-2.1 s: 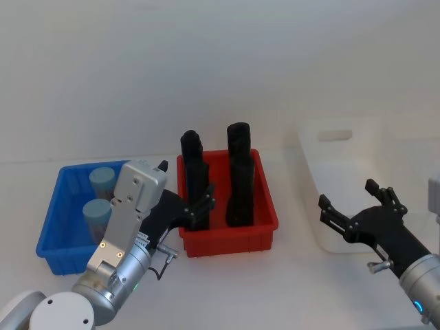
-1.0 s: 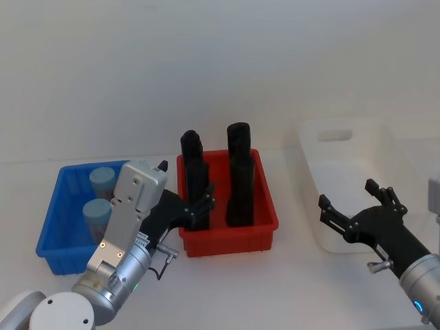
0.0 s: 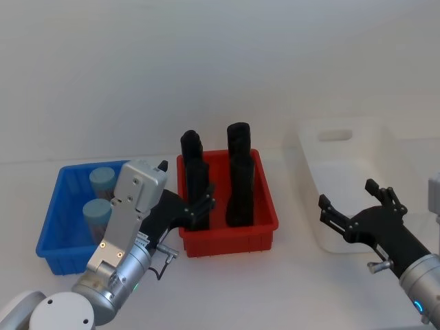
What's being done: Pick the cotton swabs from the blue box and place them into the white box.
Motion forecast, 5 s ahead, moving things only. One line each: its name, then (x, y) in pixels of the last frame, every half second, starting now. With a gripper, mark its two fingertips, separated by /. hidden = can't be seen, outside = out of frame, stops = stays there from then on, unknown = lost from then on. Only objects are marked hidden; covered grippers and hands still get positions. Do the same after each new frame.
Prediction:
cotton swab jar with light blue lid: (100, 222) (100, 222) (100, 222) hidden (100, 222) (100, 222) (100, 222) (100, 222) (100, 221) (102, 206) (116, 181)
robot's left gripper: (164, 167)/(209, 188) (164, 167)/(209, 188) (153, 167)/(198, 186) (122, 168)/(166, 181) (101, 176)/(143, 184) (88, 185)/(128, 189) (79, 195)/(119, 198) (75, 203)/(114, 205) (83, 206)/(109, 208) (86, 190)/(111, 193) (100, 160)/(126, 166)

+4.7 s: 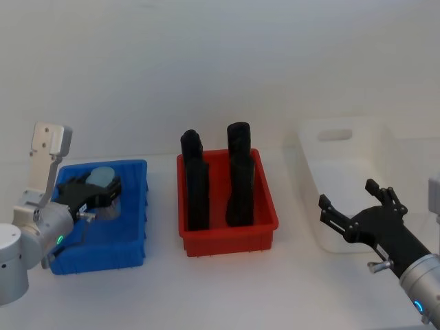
cotton swab jar with light blue lid: (104, 196) (124, 172) (160, 169) (191, 171) (214, 176) (218, 177) (222, 179) stops
robot's left gripper: (89, 178)/(115, 182) (112, 151)/(137, 159) (149, 142)/(173, 155) (190, 145)/(212, 162) (210, 148)/(230, 167) (216, 149)/(235, 169) stops
robot's right gripper: (322, 199)/(367, 183) (322, 199)/(367, 183) (322, 199)/(367, 183) (322, 199)/(367, 183) (305, 203)/(348, 185) (266, 217)/(304, 191) (219, 237)/(253, 201) (196, 240)/(228, 201) (187, 244)/(219, 204) (186, 252)/(219, 212) (204, 243)/(239, 205)

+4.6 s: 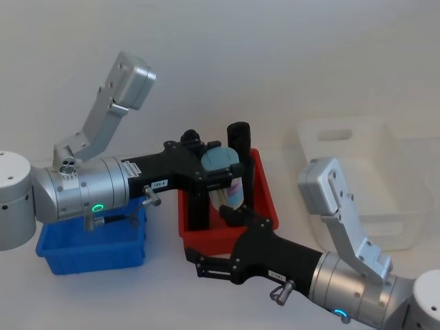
cotton swab jar with light blue lid: (223, 179) (223, 179) (223, 179) (223, 179) (223, 179) (223, 179) (222, 179) (218, 180) (217, 180) (238, 173) (287, 163)
robot's right gripper: (187, 252)/(220, 212) (208, 240)/(243, 204) (227, 224)/(263, 190) (224, 211)/(260, 178) (219, 210)/(254, 177) (210, 209)/(243, 177) (205, 201)/(230, 176) (202, 199)/(223, 177) (201, 199)/(222, 176) (220, 191)/(243, 171) (270, 177)/(295, 162)

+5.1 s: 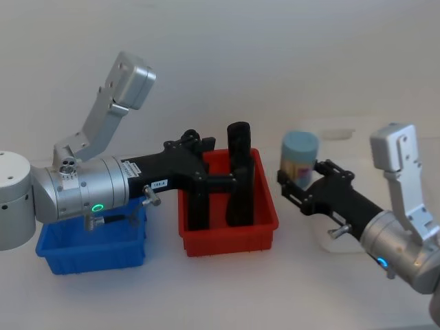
cotton swab jar with light blue lid: (298, 160) (344, 154) (390, 148) (393, 168) (386, 195) (378, 221) (379, 221) (379, 221) (379, 220) (379, 220) hidden
robot's left gripper: (212, 145)/(242, 175) (212, 145)/(242, 175) (212, 145)/(242, 175) (212, 145)/(242, 175) (212, 145)/(242, 175) (212, 145)/(242, 175) (212, 145)/(242, 175) (212, 145)/(242, 175) (212, 146)/(242, 176) (203, 150)/(237, 180) (193, 155)/(230, 182)
robot's right gripper: (284, 174)/(309, 160) (347, 165)/(375, 156) (378, 159)/(405, 153) (378, 161)/(404, 156) (368, 172)/(393, 167) (358, 178)/(393, 171) (358, 176)/(397, 168) (362, 165)/(402, 156) (363, 163)/(403, 154) (347, 177)/(388, 165) (330, 192)/(373, 177)

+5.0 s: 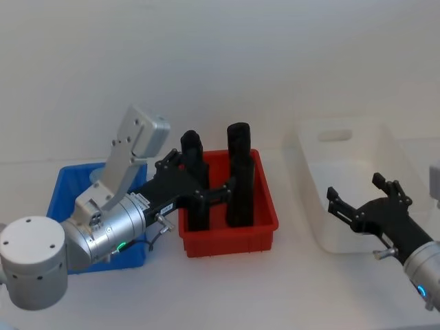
robot's left gripper: (193, 155)/(230, 182) (181, 159)/(221, 184) (167, 166)/(211, 187) stops
robot's right gripper: (330, 192)/(373, 177) (322, 199)/(367, 183) (322, 199)/(367, 183) (322, 199)/(367, 183) (322, 199)/(367, 183) (322, 199)/(367, 183) (321, 201)/(365, 184) (307, 202)/(347, 185) (281, 195)/(316, 174) (259, 189)/(291, 167) (240, 191)/(268, 167)

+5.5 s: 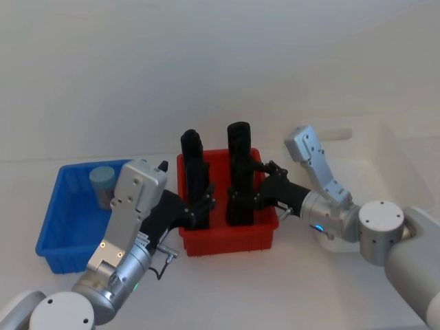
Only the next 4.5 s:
black roll of bags: (241, 191) (241, 191) (241, 187) (250, 159) (277, 139) (306, 133) (335, 147) (352, 181) (353, 194) (340, 179)
robot's right gripper: (228, 190)/(254, 165) (228, 183)/(243, 168) (231, 174)/(242, 164) (242, 145)/(253, 137) (265, 121)/(278, 114) (306, 111)/(321, 105) (338, 124)/(354, 120) (344, 139)/(370, 132) (340, 146)/(383, 134) (341, 146)/(384, 135)

